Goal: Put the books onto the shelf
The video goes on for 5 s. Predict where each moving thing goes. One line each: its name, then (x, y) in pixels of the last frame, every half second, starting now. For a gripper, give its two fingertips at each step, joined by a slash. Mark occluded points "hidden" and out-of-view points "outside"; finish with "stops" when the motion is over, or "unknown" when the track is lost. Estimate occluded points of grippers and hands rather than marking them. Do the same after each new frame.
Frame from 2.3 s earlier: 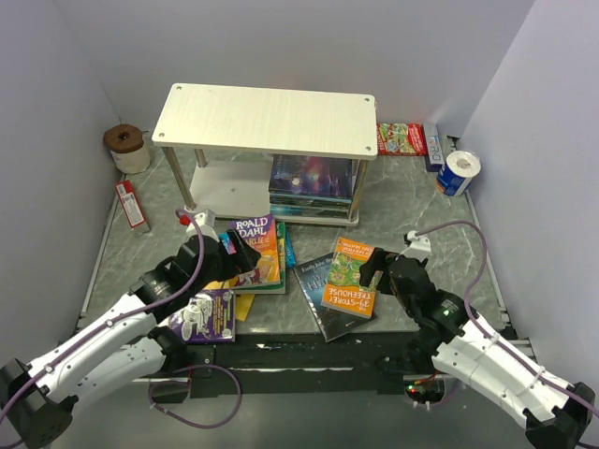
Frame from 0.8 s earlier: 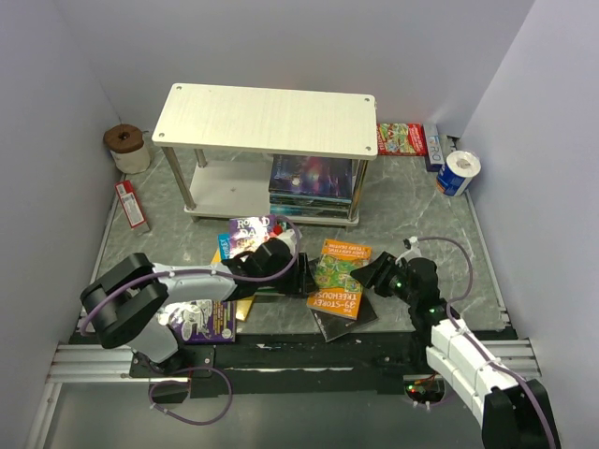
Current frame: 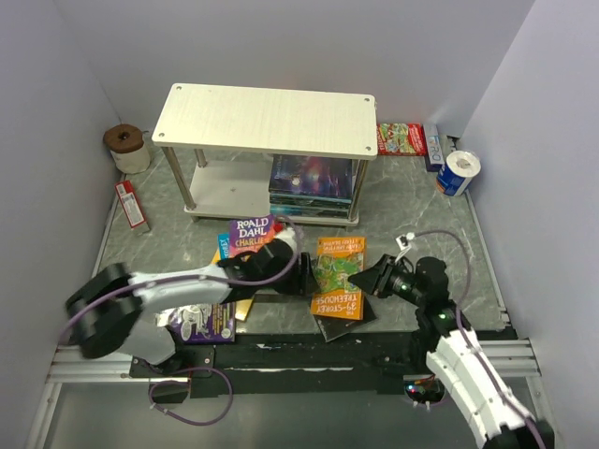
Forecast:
orange Treehouse book: (339, 278) (346, 203) (354, 128) (334, 132) (315, 137) (295, 140) (279, 127) (286, 119) (286, 112) (281, 112) (278, 112)
robot's left gripper: (301, 284)/(318, 286) (253, 249)/(274, 247) (241, 247)/(263, 243) (248, 208)/(270, 206) (264, 180)/(277, 180) (275, 177)/(279, 176) (255, 152)/(256, 151) (260, 116)/(261, 114) (254, 125)/(256, 122) (232, 116)/(247, 102) (190, 130)/(209, 114)
robot's right gripper: (349, 276)/(353, 276) (366, 240)/(369, 238) (365, 137)/(367, 140) (338, 130)/(338, 134) (321, 140)/(322, 144) (310, 149)/(311, 153) (306, 148)/(322, 160) (342, 164)/(371, 169) (353, 172)/(385, 174) (346, 173)/(379, 175) (332, 153)/(365, 155)

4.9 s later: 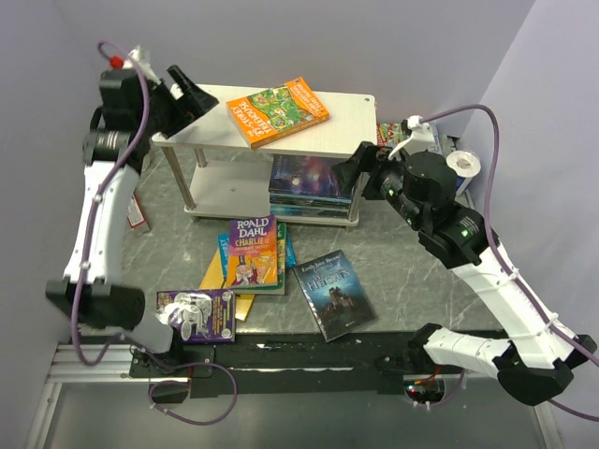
orange Treehouse book: (278, 112) (278, 112) (278, 112) (277, 113) (273, 114) (271, 114) stops
robot's left gripper: (191, 118)/(216, 101) (208, 115)/(215, 109) (211, 123)/(229, 108) (221, 122)/(237, 108) (225, 117)/(240, 105) (225, 115)/(240, 103) (228, 118)/(235, 111) (220, 120)/(236, 108) (200, 117)/(217, 103) (219, 117)/(228, 111) (223, 117)/(229, 113)
robot's right gripper: (335, 166)/(368, 168) (335, 106)/(339, 107) (320, 106)/(345, 114) (306, 105)/(326, 111) (304, 127)/(318, 129) (303, 130)/(319, 133) (311, 131)/(318, 132) (307, 141)/(312, 141) (306, 131)/(326, 134) (302, 126)/(309, 127) (306, 131)/(311, 132)

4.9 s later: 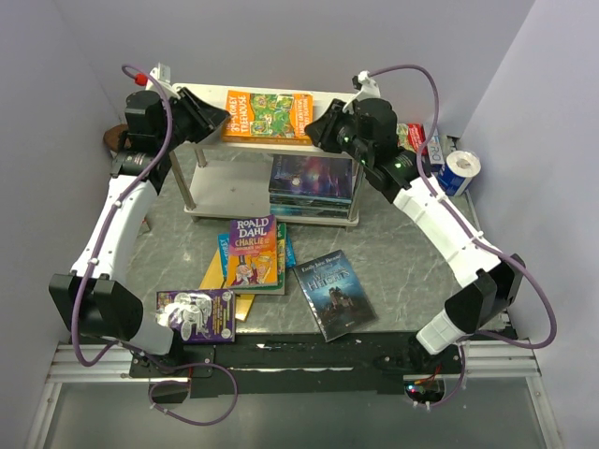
purple and orange Roald Dahl book: (253, 252) (253, 252) (253, 252) (253, 252) (252, 251) (251, 250) (250, 248) (238, 222) (218, 180) (203, 138) (197, 116)
robot's left gripper: (223, 117)/(228, 113) (220, 119)/(232, 111) (178, 127)/(199, 111) (214, 256)/(231, 243) (221, 261)/(237, 247) (227, 270)/(242, 256) (243, 260)/(244, 260) (224, 240)/(226, 239) (190, 204)/(192, 203) (203, 159)/(202, 158) (191, 143)/(190, 143)
robot's right gripper: (306, 130)/(311, 130) (305, 133)/(312, 134) (322, 154)/(348, 158) (298, 264)/(319, 260) (269, 257)/(283, 255) (267, 265)/(273, 265) (270, 266)/(275, 266) (265, 270)/(287, 265) (273, 260)/(291, 251) (250, 224)/(261, 212) (215, 202)/(229, 192)

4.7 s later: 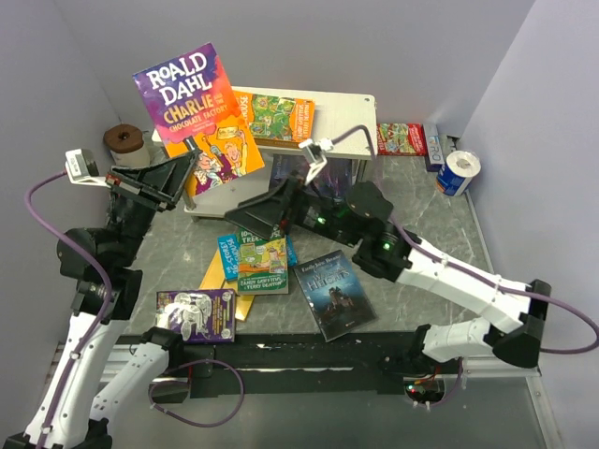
purple and orange Roald Dahl book: (198, 119) (196, 113) (197, 119) (222, 133) (229, 170) (220, 177) (215, 167) (213, 155) (211, 142) (253, 115) (282, 102)
robot's left gripper: (195, 149)/(195, 149) (189, 142)/(189, 142) (195, 150)/(195, 150) (198, 160)/(201, 159) (214, 171)/(219, 176) (217, 184)/(217, 185) (181, 151)/(179, 152) (190, 145)/(188, 145) (199, 142)/(197, 142) (197, 137)/(193, 124) (166, 168)/(179, 147)
robot's right gripper: (226, 213)/(238, 204) (218, 186)/(231, 176) (231, 151)/(238, 149) (258, 152)/(259, 152) (266, 177)/(267, 176) (272, 180)/(284, 176) (296, 175)/(306, 170) (257, 158)/(270, 157) (245, 149)/(256, 147) (275, 125)/(276, 126) (307, 105)/(308, 107)

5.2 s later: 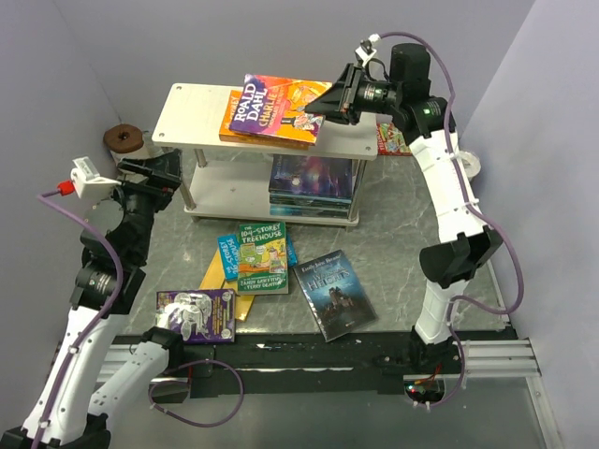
purple and orange Roald Dahl book: (280, 109) (283, 109) (294, 112) (294, 112) (294, 112) (293, 112) (292, 111) (291, 110) (290, 109) (285, 109) (279, 109)
robot's left gripper: (163, 171)/(177, 149) (165, 171)/(180, 150) (172, 171)/(188, 151) (179, 142)/(201, 125) (239, 112)/(251, 108) (234, 110)/(247, 104) (239, 113)/(250, 106) (237, 111)/(248, 105) (238, 115)/(247, 109) (235, 114)/(242, 110) (225, 115)/(232, 111)
robot's right gripper: (306, 109)/(308, 111) (309, 107)/(314, 115) (313, 103)/(332, 120) (329, 111)/(360, 122) (336, 131)/(351, 135) (327, 128)/(342, 132) (321, 131)/(334, 134) (320, 130)/(332, 133) (318, 131)/(330, 133) (315, 125)/(326, 128) (308, 125)/(318, 127)

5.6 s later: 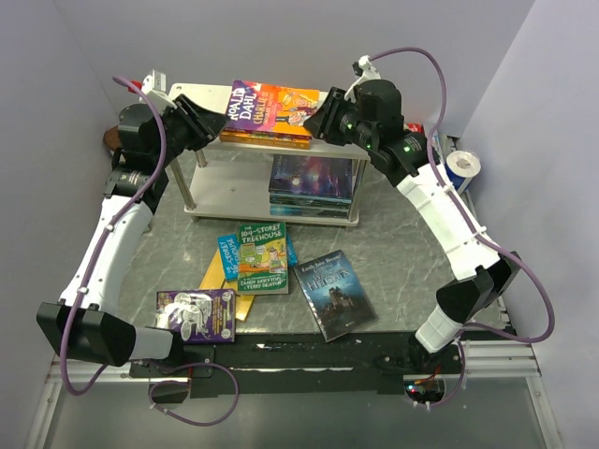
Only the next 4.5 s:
green Treehouse book: (262, 258) (262, 258) (262, 258) (262, 258) (262, 258) (262, 258) (266, 259) (267, 262) (263, 265) (271, 268)
robot's left gripper: (221, 121)/(228, 117) (218, 122)/(226, 117) (205, 125)/(224, 114) (170, 180)/(187, 164) (217, 268)/(230, 256) (231, 279)/(243, 267) (233, 279)/(245, 268) (226, 268)/(241, 255) (241, 258)/(250, 253) (254, 262)/(254, 264)
robot's right gripper: (304, 124)/(314, 126) (301, 126)/(311, 128) (298, 124)/(320, 129) (327, 185)/(347, 187) (278, 268)/(294, 269) (274, 288)/(288, 292) (269, 290)/(272, 292) (274, 297)/(277, 298) (289, 300)/(291, 299) (310, 301)/(309, 299)

